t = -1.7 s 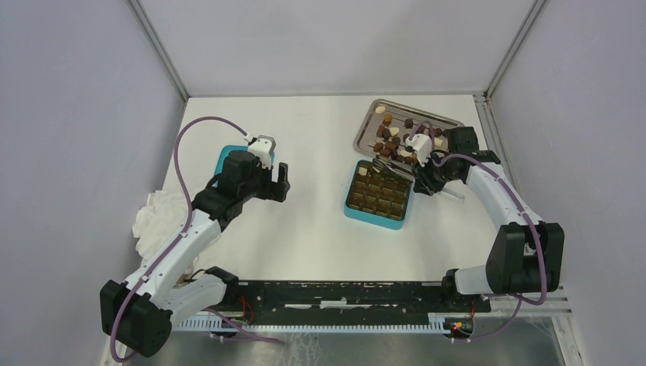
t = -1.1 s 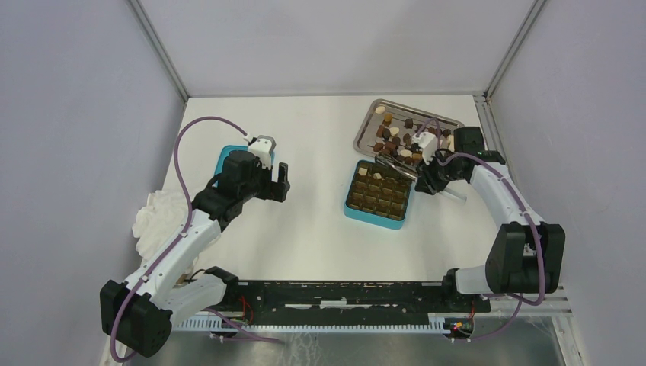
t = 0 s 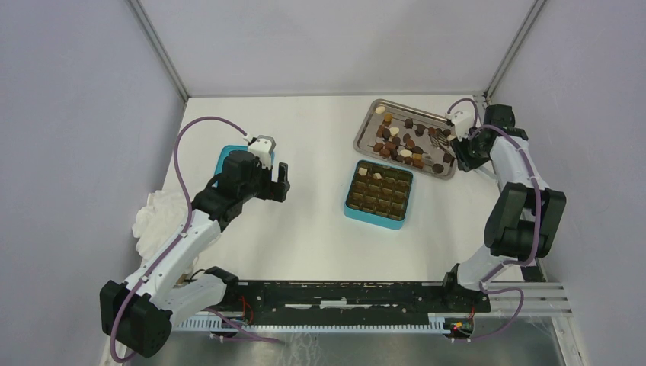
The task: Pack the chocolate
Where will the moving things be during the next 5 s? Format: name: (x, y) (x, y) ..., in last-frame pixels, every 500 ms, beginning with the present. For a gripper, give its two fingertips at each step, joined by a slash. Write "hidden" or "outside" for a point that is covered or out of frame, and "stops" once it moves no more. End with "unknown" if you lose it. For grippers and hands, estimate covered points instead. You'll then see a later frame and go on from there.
metal tongs: (465, 158) (466, 157) (466, 156) (465, 156) (463, 156) (453, 165) (442, 178) (433, 188) (434, 188) (433, 185) (440, 176)
white chocolate piece: (437, 142) (437, 142) (437, 142) (436, 141) (432, 141) (417, 148) (401, 159) (387, 169) (388, 169) (388, 176) (389, 179)
robot's right gripper: (461, 167)/(468, 163) (464, 166)/(472, 160) (463, 165)/(472, 160) (461, 167)/(467, 164) (458, 167)/(464, 163) (447, 175)/(452, 170) (435, 193)/(440, 187) (433, 197)/(437, 191) (434, 197)/(438, 191) (432, 197)/(437, 190) (436, 185)/(441, 180)

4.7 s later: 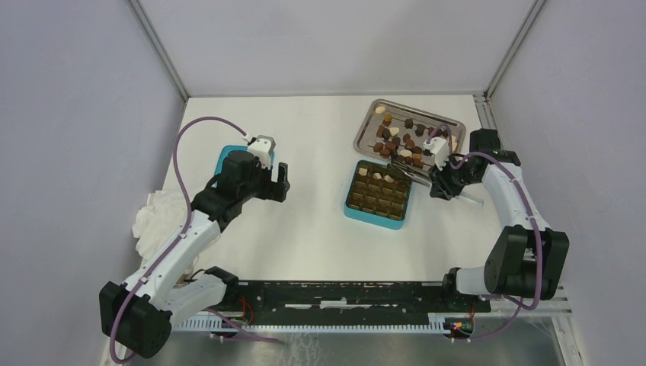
metal tongs: (433, 184) (446, 168) (459, 152) (459, 145) (456, 141) (453, 139) (451, 137) (450, 143) (448, 158) (446, 180) (445, 195)
dark chocolate piece: (420, 129) (420, 129) (420, 129) (420, 129) (420, 129) (420, 129) (420, 129) (417, 131) (410, 137) (404, 154) (402, 177)
robot's right gripper: (431, 194)/(435, 187) (442, 180)/(448, 175) (455, 162)/(462, 157) (455, 151)/(462, 147) (448, 152)/(456, 148) (445, 153)/(454, 149) (444, 149)/(451, 145) (445, 152)/(453, 148) (447, 161)/(455, 156) (439, 194)/(445, 187) (439, 205)/(445, 198)

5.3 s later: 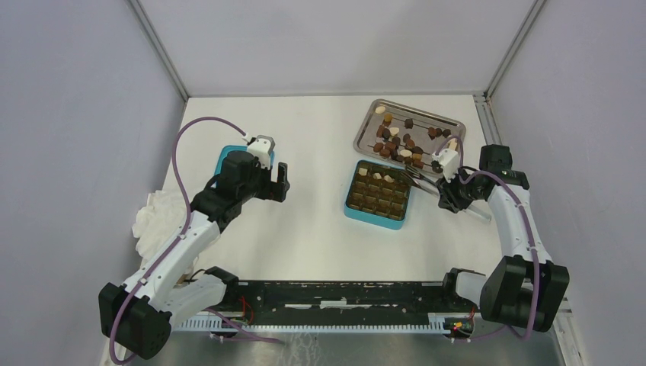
metal tongs: (446, 194) (448, 185) (450, 176) (453, 169) (465, 169) (466, 167) (457, 166) (453, 162) (454, 160) (444, 168) (425, 179)
robot's left gripper: (262, 178)/(288, 185) (262, 178)/(288, 185) (262, 178)/(288, 185) (270, 180)/(294, 187) (283, 182)/(303, 185) (287, 178)/(306, 181) (289, 177)/(308, 180) (289, 178)/(308, 182) (291, 179)/(309, 183) (296, 181)/(313, 184) (309, 187)/(325, 191)
robot's right gripper: (439, 204)/(446, 197) (440, 204)/(447, 196) (437, 197)/(445, 190) (446, 174)/(454, 168) (464, 178)/(472, 173) (462, 176)/(469, 170) (450, 177)/(457, 171) (447, 173)/(453, 167) (452, 167)/(459, 162) (444, 175)/(450, 169) (404, 199)/(407, 191)

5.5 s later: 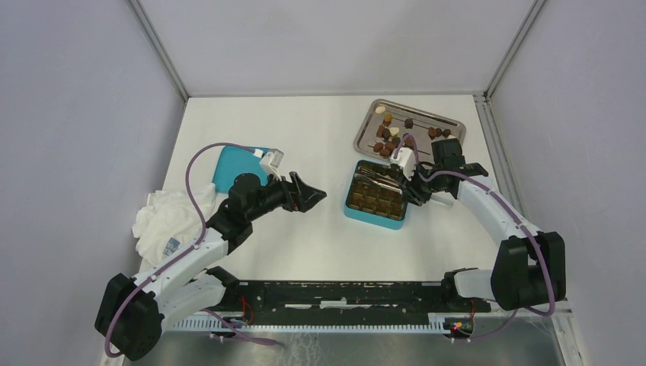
metal tongs: (404, 188) (405, 188) (404, 189) (431, 172) (443, 164) (448, 161) (452, 157) (447, 153) (442, 152) (448, 151) (433, 169)
robot's right gripper: (401, 198)/(405, 191) (402, 200)/(405, 192) (401, 201)/(405, 192) (421, 182)/(426, 175) (448, 172)/(456, 167) (455, 168)/(462, 163) (446, 168)/(453, 162) (441, 165)/(448, 159) (440, 164)/(446, 159) (444, 161)/(450, 156) (433, 174)/(438, 168)

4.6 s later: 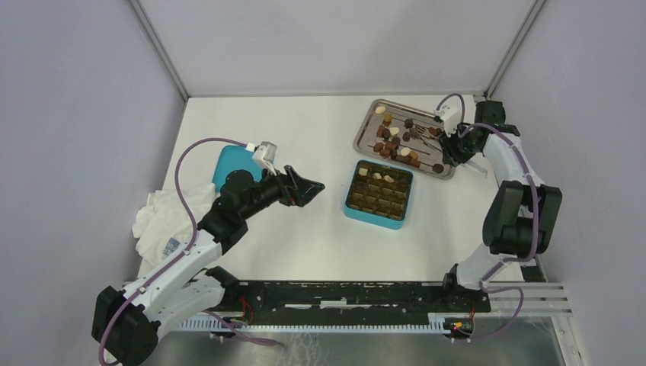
metal tongs: (449, 151) (431, 172) (425, 183) (424, 185) (423, 186) (421, 187) (419, 188) (420, 190) (418, 193) (411, 196) (407, 196)
teal chocolate box: (378, 194) (378, 194) (378, 194) (378, 194) (373, 194) (366, 193) (362, 193) (365, 196) (368, 200) stops
white chocolate piece: (376, 176) (376, 176) (376, 176) (376, 176) (372, 176) (366, 175) (362, 174) (365, 177) (369, 181) hidden hidden
white chocolate piece: (389, 179) (389, 179) (389, 179) (389, 179) (384, 180) (377, 181) (373, 180) (376, 183) (381, 186) hidden hidden
dark chocolate piece: (402, 181) (402, 181) (402, 181) (402, 181) (397, 183) (390, 185) (386, 185) (389, 187) (394, 189) hidden (394, 189)
robot's left gripper: (306, 181)/(323, 185) (319, 194)/(335, 196) (342, 184)/(354, 186) (346, 187)/(356, 189) (349, 191)/(352, 192) (340, 191)/(340, 191) (327, 187)/(327, 187) (339, 191)/(339, 191) (339, 194)/(343, 195) (325, 184)/(345, 189) (311, 185)/(333, 190)
robot's right gripper: (444, 161)/(450, 155) (429, 178)/(435, 171) (419, 194)/(423, 187) (419, 193)/(423, 186) (418, 193)/(423, 187) (418, 194)/(423, 188) (415, 197)/(419, 190) (417, 200)/(421, 192) (415, 205)/(418, 198) (409, 207)/(413, 200) (407, 208)/(410, 201)

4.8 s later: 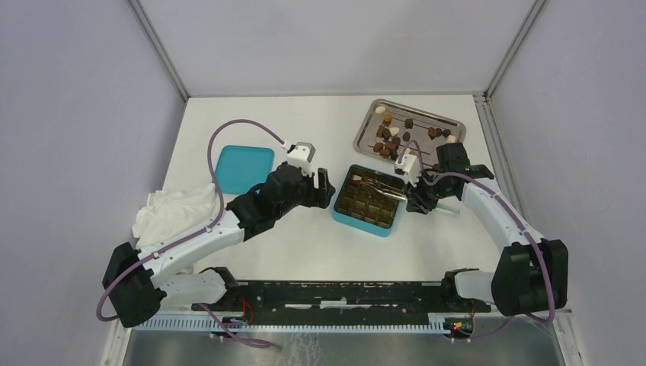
metal tongs: (408, 197) (407, 193) (422, 184) (458, 165) (464, 151) (462, 145) (461, 145) (460, 145) (459, 144) (455, 146) (440, 163)
robot's left gripper: (312, 184)/(334, 189) (309, 182)/(332, 188) (303, 167)/(326, 172) (278, 166)/(304, 174) (272, 170)/(298, 179) (271, 170)/(297, 178) (270, 170)/(297, 178) (270, 170)/(296, 178) (270, 170)/(296, 178) (271, 170)/(297, 179) (293, 179)/(313, 189)
robot's right gripper: (407, 208)/(410, 201) (406, 208)/(410, 199) (417, 183)/(423, 175) (451, 175)/(460, 169) (459, 158)/(469, 153) (455, 154)/(463, 150) (454, 156)/(462, 152) (455, 157)/(464, 152) (454, 156)/(461, 152) (452, 156)/(459, 152) (440, 169)/(446, 165)

